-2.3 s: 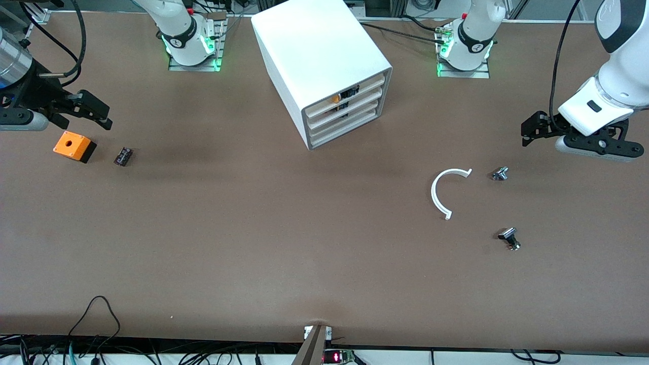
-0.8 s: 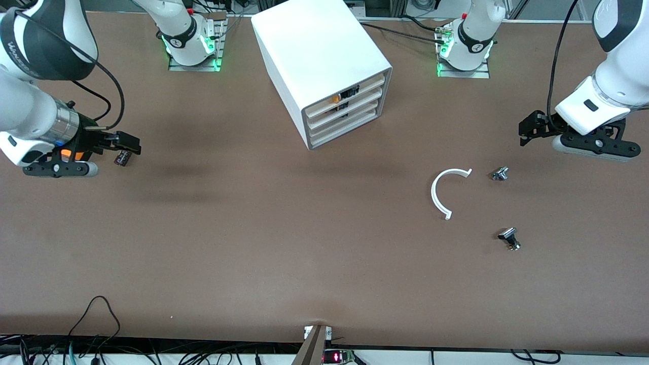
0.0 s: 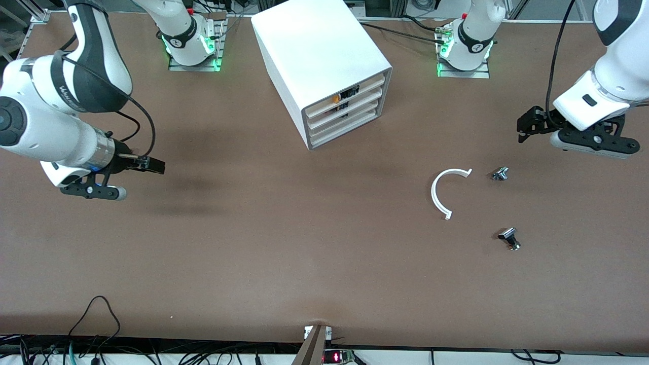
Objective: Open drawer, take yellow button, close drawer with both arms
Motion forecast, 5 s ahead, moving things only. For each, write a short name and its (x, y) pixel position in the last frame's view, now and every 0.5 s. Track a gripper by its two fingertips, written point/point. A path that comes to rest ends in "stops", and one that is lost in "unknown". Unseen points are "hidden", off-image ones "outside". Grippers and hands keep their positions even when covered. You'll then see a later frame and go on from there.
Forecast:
robot's left gripper: (519, 140)/(560, 147) (485, 123)/(522, 135) (443, 114)/(470, 128) (415, 125)/(432, 141) (385, 145)/(397, 158) (358, 123)/(366, 134) (356, 99)/(361, 111) (358, 90)/(362, 102) (362, 82)/(364, 94) (362, 84)/(362, 87) (362, 85)/(363, 88)
robot's right gripper: (129, 166)/(161, 171) (146, 170)/(177, 176) (161, 170)/(191, 178) (173, 167)/(202, 178) (189, 170)/(215, 186) (198, 171)/(222, 191) (214, 172)/(234, 195) (232, 172)/(250, 198) stops

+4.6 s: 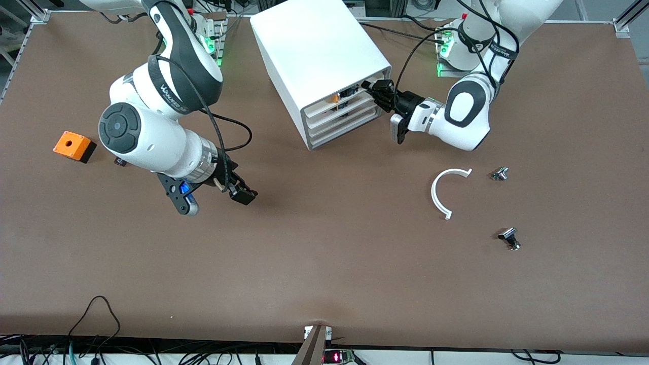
yellow button with black body: (345, 95) (346, 99) (356, 114) (367, 133) (370, 137) (370, 137) (370, 137) (367, 137) (357, 137) (316, 148) (244, 169)
white plastic drawer: (335, 77) (336, 80) (345, 95) (355, 112) (358, 117) stops
robot's left gripper: (362, 84)/(362, 87) (363, 89)/(364, 92) (380, 123)/(380, 125) (386, 135)/(387, 140) (398, 146)/(407, 154) (433, 146)/(455, 154) (492, 157)/(526, 162) (510, 163)/(548, 167) (509, 166)/(547, 168) (488, 169)/(523, 160) (436, 183)/(468, 173)
robot's right gripper: (235, 169)/(253, 195) (237, 168)/(254, 195) (262, 164)/(278, 193) (301, 154)/(315, 184) (338, 141)/(350, 170) (359, 133)/(371, 160) (371, 121)/(385, 146) (375, 129)/(382, 142) (373, 127)/(380, 138) (330, 129)/(339, 140) (241, 155)/(254, 161)

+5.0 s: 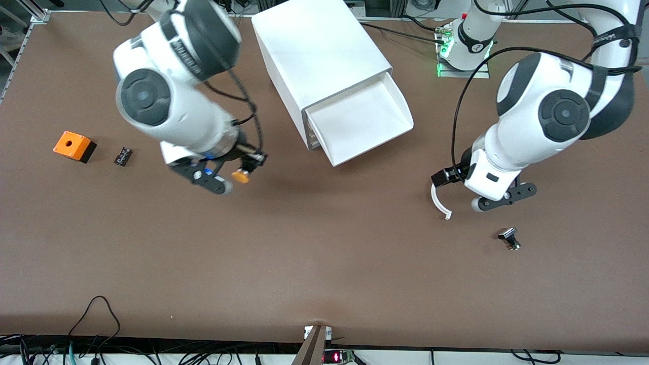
yellow button with black body: (246, 168) (171, 194) (146, 199) stops
white plastic drawer: (359, 118) (359, 118) (359, 118) (358, 116) (352, 106) (340, 86) (335, 77) stops
robot's left gripper: (436, 182)/(468, 173) (406, 178)/(436, 172) (379, 170)/(407, 159) (365, 163)/(391, 153) (355, 144)/(382, 135) (344, 123)/(372, 116) (338, 114)/(366, 108) (335, 110)/(363, 104) (353, 112)/(382, 105) (398, 130)/(432, 122) (443, 150)/(480, 145)
robot's right gripper: (244, 153)/(258, 160) (166, 182)/(180, 184) (137, 192)/(150, 192) (140, 191)/(151, 191) (137, 193)/(157, 193) (136, 197)/(161, 195) (113, 191)/(143, 184) (98, 165)/(133, 161) (72, 136)/(110, 135) (72, 129)/(110, 129) (69, 124)/(109, 126)

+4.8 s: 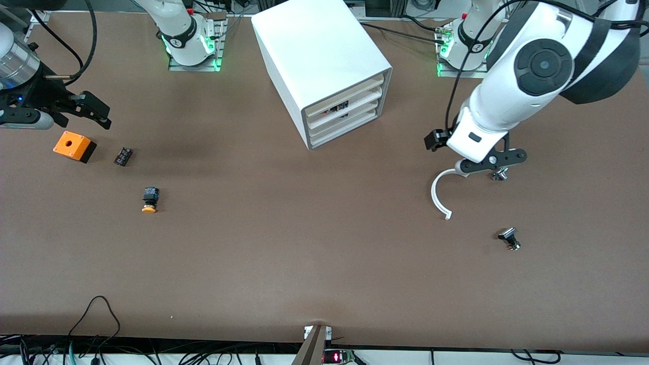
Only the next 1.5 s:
robot's left gripper: (433, 147)/(469, 140) (468, 154)/(507, 153) (509, 145)/(551, 150) (543, 112)/(586, 119)

